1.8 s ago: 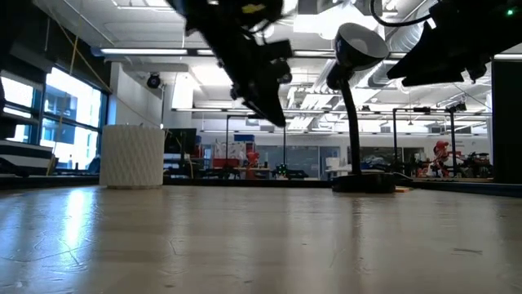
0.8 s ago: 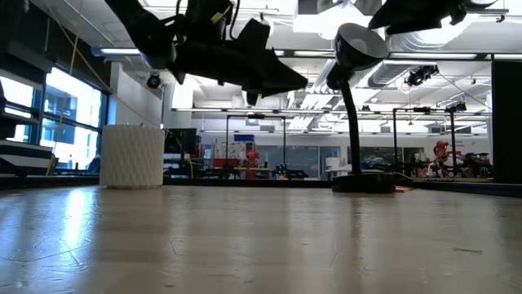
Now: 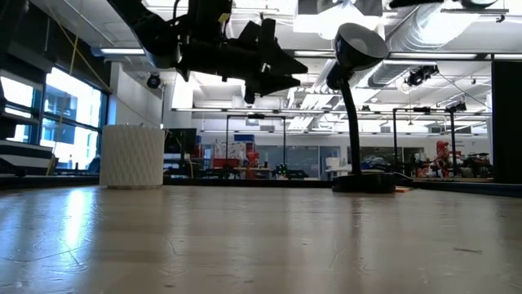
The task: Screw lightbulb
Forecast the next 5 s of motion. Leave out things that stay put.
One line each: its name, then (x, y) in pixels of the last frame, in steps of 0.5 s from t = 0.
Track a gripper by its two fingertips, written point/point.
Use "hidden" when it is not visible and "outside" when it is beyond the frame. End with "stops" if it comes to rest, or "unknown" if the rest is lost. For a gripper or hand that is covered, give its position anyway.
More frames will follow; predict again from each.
black gooseneck desk lamp: (358, 106) (358, 106) (358, 107) (360, 109) (361, 107) (370, 100) (378, 94) (357, 89) (351, 88) stops
white lightbulb: (359, 46) (359, 46) (358, 47) (356, 51) (358, 49) (372, 37) (386, 24) (367, 16) (363, 13) stops
robot's left gripper: (300, 82)/(307, 70) (300, 80)/(308, 72) (336, 96)/(350, 90) (346, 102)/(360, 95) (348, 97)/(354, 93) (357, 89)/(359, 88) (371, 81)/(373, 80) (348, 75)/(350, 74) (341, 78)/(344, 77) (341, 79)/(344, 78) (335, 77)/(339, 75)
robot's right gripper: outside/(388, 6) outside/(386, 3) outside outside outside outside outside outside outside outside outside

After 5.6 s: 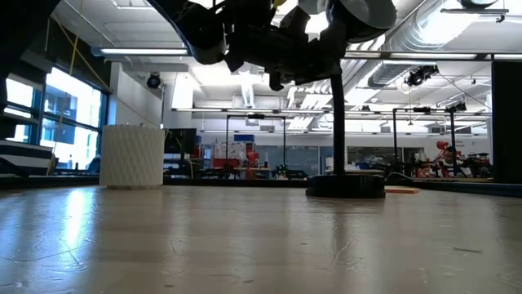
robot's right gripper: outside (361, 13)/outside (359, 25)/(339, 10) (343, 24)/(344, 14) outside (377, 4)/outside (366, 17)/(342, 2) (365, 28)/(342, 14) (340, 24)/(341, 15) outside (384, 10)/outside

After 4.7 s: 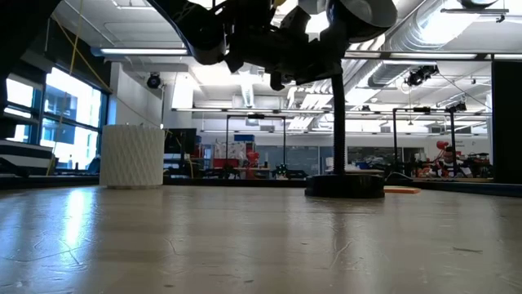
robot's left gripper: (337, 73)/(341, 71) (336, 73)/(340, 72) (337, 73)/(341, 71) (336, 73)/(339, 72) (337, 74)/(340, 73) (322, 100)/(335, 97) (297, 116)/(311, 113) (268, 138)/(281, 137) (288, 98)/(294, 84) (304, 90)/(308, 78) (305, 87)/(309, 75)
robot's right gripper: outside (379, 21)/(357, 3) (360, 23)/(341, 3) (344, 26)/(346, 11) outside outside (390, 1)/(403, 2) (395, 10)/(407, 11) (410, 22)/(420, 38) outside outside

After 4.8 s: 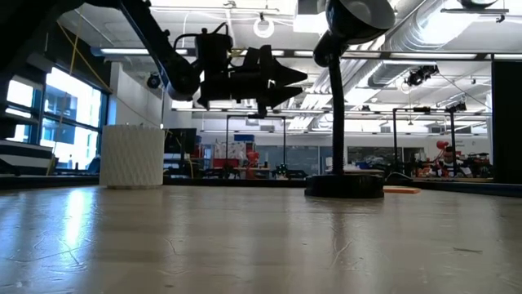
black gooseneck desk lamp: (346, 89) (346, 89) (346, 89) (344, 89) (346, 89) (350, 88) (352, 87) (352, 87) (354, 88) stops
robot's left gripper: (303, 89)/(307, 76) (308, 89)/(312, 76) (309, 76)/(312, 62) stops
robot's right gripper: outside outside (343, 7)/(356, 2) (345, 28)/(352, 19) (358, 30)/(346, 10) (360, 24)/(349, 3) (362, 25)/(350, 2) (360, 12)/outside outside/(378, 5) (347, 11)/(370, 22) (355, 26)/(363, 21)

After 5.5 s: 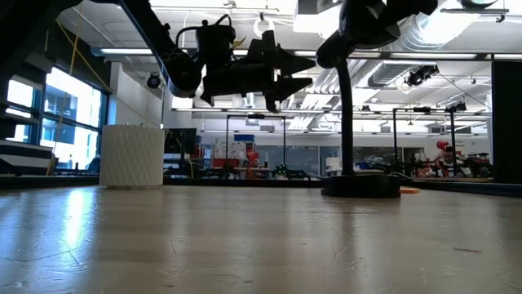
robot's right gripper: (371, 34)/(360, 17) (368, 31)/(372, 24) (368, 16)/(385, 31) (358, 21)/(381, 34) (349, 26)/(368, 34) (369, 37)/(359, 21) (366, 25)/(365, 11) (370, 24)/(386, 27) (355, 11)/(377, 25) (348, 21)/(367, 32) (360, 33)/(360, 26)

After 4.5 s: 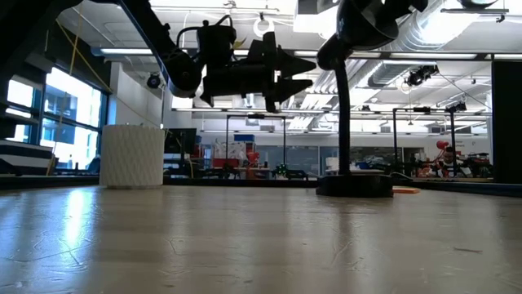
robot's right gripper: (348, 21)/(367, 32) (360, 33)/(360, 26) (369, 31)/(363, 12) (370, 30)/(377, 25) (364, 15)/(384, 27) (350, 25)/(371, 35) (356, 37)/(365, 36) (373, 36)/(363, 17) (376, 23)/(374, 8) (372, 15)/(392, 25) (365, 27)/(383, 35)

